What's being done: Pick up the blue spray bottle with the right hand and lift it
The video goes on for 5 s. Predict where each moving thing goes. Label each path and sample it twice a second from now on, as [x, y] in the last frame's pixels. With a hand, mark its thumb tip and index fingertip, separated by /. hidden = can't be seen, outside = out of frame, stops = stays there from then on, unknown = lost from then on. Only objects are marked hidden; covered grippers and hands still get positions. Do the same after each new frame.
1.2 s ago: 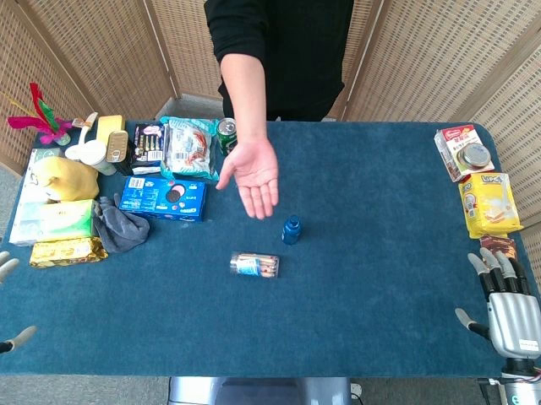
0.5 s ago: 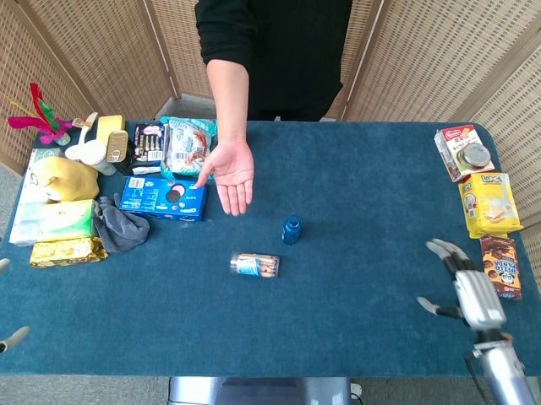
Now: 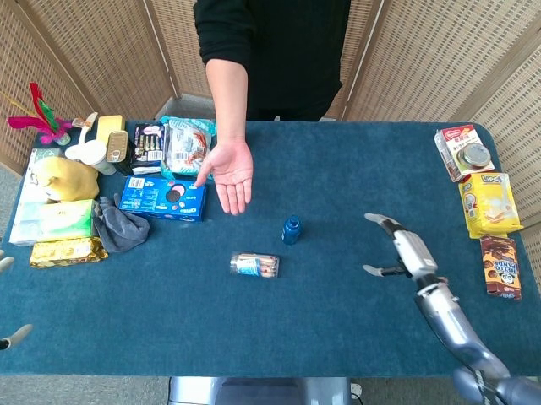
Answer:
blue spray bottle: [291, 230] [291, 230] [291, 230] [291, 230] [292, 230] [302, 233] [324, 226] [317, 187] [294, 169] [271, 172] [254, 172]
left robot hand: [31, 326]/[13, 259] [28, 324]/[7, 257] [28, 322]/[8, 256] [29, 321]/[9, 255] [28, 321]/[8, 254] [29, 322]/[9, 255] [32, 325]/[13, 258] [28, 326]/[8, 259] [22, 326]/[2, 259] [18, 326]/[0, 260] [18, 328]/[0, 261]
right robot hand: [363, 267]/[365, 215] [328, 258]/[327, 208] [299, 246]/[298, 199] [289, 244]/[290, 199] [280, 239]/[282, 208] [284, 234]/[291, 220] [303, 225]/[314, 216] [293, 184]/[306, 176] [269, 165]/[282, 157] [246, 171]/[256, 153] [236, 174]/[251, 123]
human hand: [196, 186]/[227, 212] [197, 188]/[228, 214] [198, 190]/[229, 216] [198, 190]/[229, 216] [198, 189]/[229, 216] [198, 190]/[229, 215] [201, 191]/[232, 216] [206, 194]/[238, 219] [215, 196]/[246, 219] [226, 199]/[253, 218] [238, 199]/[253, 215]

